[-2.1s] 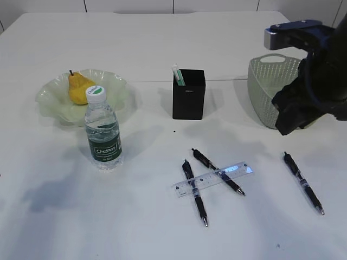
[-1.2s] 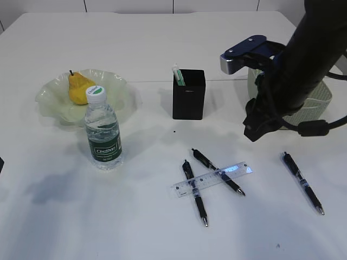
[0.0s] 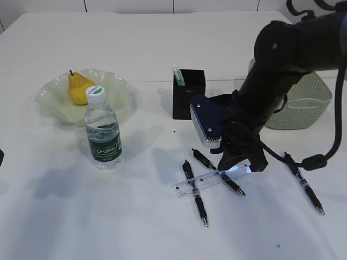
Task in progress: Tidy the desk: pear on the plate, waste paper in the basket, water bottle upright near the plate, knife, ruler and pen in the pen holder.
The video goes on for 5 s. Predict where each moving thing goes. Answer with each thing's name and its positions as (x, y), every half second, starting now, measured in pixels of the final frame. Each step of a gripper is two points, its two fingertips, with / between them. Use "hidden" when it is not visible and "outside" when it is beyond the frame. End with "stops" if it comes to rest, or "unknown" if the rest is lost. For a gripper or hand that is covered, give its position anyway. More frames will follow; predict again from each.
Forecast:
clear plastic ruler: (213, 179) (213, 179) (213, 179) (213, 179) (213, 179) (213, 179) (213, 179) (212, 176) (210, 156) (205, 118) (199, 70)
robot's right gripper: (222, 167)/(216, 153) (214, 168)/(208, 154) (209, 188)/(201, 173) (210, 187)/(202, 172) (211, 190)/(202, 174) (211, 190)/(202, 174) (209, 189)/(201, 174) (210, 190)/(203, 178) (208, 171)/(201, 159) (200, 125)/(197, 112) (198, 79)/(200, 66)

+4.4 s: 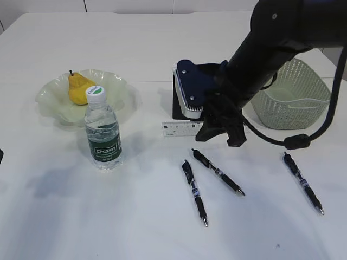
clear plastic ruler: (205, 128) (201, 79) (193, 50) (187, 49) (181, 47) (180, 57) (181, 68) (184, 81) stops
robot's right gripper: (201, 136)/(196, 122) (201, 90)/(202, 77) (179, 43)/(186, 33) (177, 41)/(185, 32) (175, 47)/(182, 40) (174, 58)/(181, 51) (175, 66)/(183, 59) (175, 55)/(185, 48) (184, 17)/(195, 10) (231, 36)/(245, 32) (284, 82)/(303, 78)

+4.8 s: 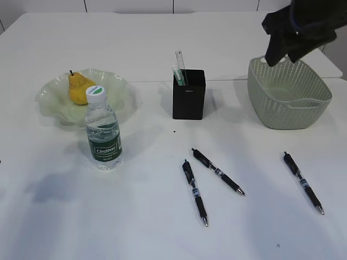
black pen: (303, 183) (303, 183) (303, 183) (303, 183) (303, 183) (303, 183) (303, 182) (302, 182) (284, 152) (248, 90) (217, 51)
robot's right gripper: (272, 61)/(291, 58) (296, 138)/(315, 133) (296, 159)/(315, 154) (299, 163)/(318, 160) (293, 170)/(312, 168) (289, 169)/(307, 167) (291, 172)/(304, 170) (295, 172)/(299, 171) (287, 147)/(291, 146) (242, 81)/(246, 80) (213, 41)/(217, 40)

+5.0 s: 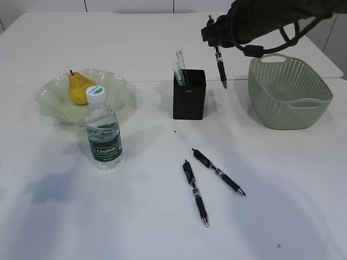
black pen: (218, 51) (200, 49) (192, 45) (191, 61) (190, 76) (189, 85) stops
robot's right gripper: (214, 41)/(218, 40) (195, 39)/(199, 39) (189, 36)/(193, 36) (186, 54)/(190, 53) (180, 60)/(189, 59) (175, 45)/(186, 43) (199, 43)/(211, 42) (201, 68)/(216, 63) (212, 161)/(228, 156) (191, 182)/(207, 179) (184, 183)/(200, 181)

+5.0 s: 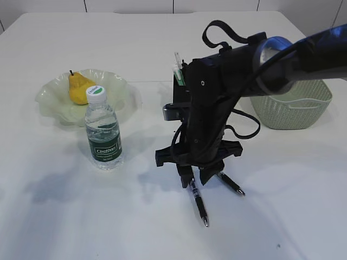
black pen: (196, 192) (196, 192) (196, 192) (196, 192) (196, 186) (197, 155) (200, 110) (205, 55) (201, 22) (191, 32) (191, 43)
robot's right gripper: (184, 183)/(199, 181) (186, 188)/(202, 186) (186, 190)/(199, 187) (187, 189)/(198, 187) (191, 188)/(195, 188) (190, 170)/(193, 169) (200, 96)/(204, 94) (203, 52)/(207, 51) (205, 11)/(208, 10) (190, 32)/(193, 32) (191, 40)/(194, 40)

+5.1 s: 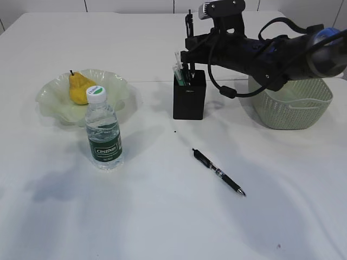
black pen: (191, 45) (189, 67) (188, 81) (188, 84) stops
robot's right gripper: (191, 43)/(193, 42) (189, 58)/(192, 57) (187, 63)/(197, 60) (191, 41)/(202, 40) (175, 36)/(186, 35) (173, 32)/(183, 32) (189, 40)/(199, 43) (212, 59)/(221, 63) (216, 58)/(226, 60) (223, 57)/(234, 53) (228, 60)/(233, 48)

